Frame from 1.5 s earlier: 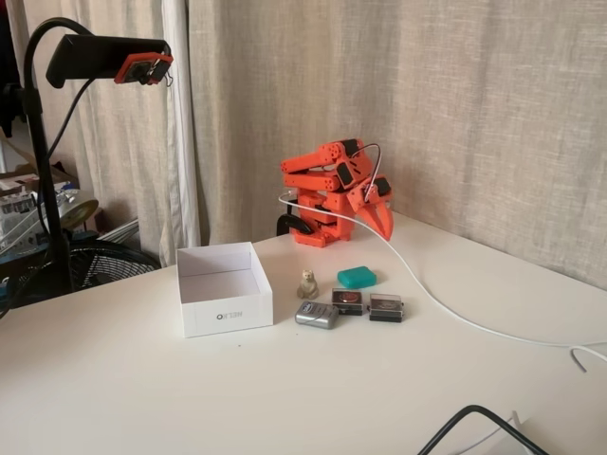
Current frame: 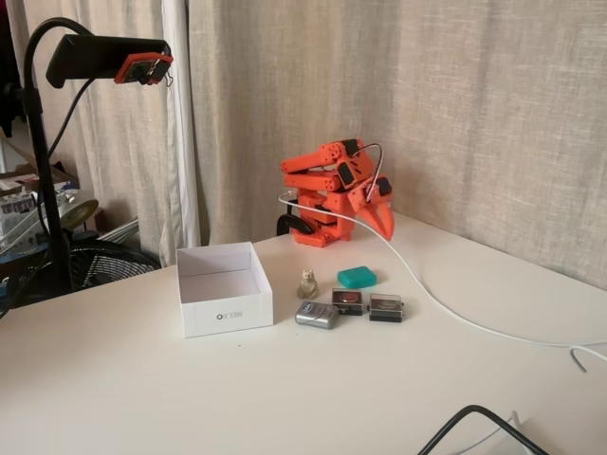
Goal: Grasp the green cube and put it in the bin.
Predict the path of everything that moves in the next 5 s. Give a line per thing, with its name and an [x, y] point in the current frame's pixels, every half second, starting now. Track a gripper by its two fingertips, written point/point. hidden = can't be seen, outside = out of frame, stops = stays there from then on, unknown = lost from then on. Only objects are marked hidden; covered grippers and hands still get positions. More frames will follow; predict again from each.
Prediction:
gripper: [390, 239]/[391, 239] [396, 206]/[441, 186] [416, 182]/[471, 169] [381, 259]/[415, 271] [374, 247]/[409, 272] [368, 247]/[399, 275] [361, 269]/[382, 296] [357, 277]/[372, 300] [353, 279]/[362, 294] [352, 277]/[360, 292] [351, 275]/[358, 290]

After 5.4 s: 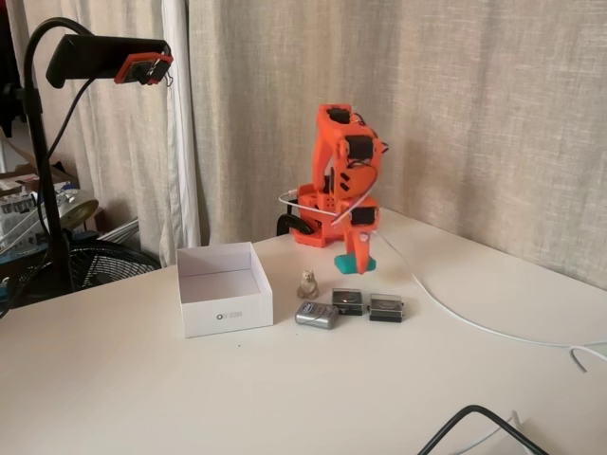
teal rounded case: [355, 264] [272, 250] [232, 289] [229, 297] [228, 302] stops
gripper: [355, 264]/[362, 275] [279, 256]/[270, 262] [240, 264]/[211, 272] [283, 247]/[258, 267] [403, 201]/[448, 177] [394, 214]/[440, 193] [389, 232]/[432, 212] [391, 241]/[401, 235] [390, 239]/[390, 239] stops

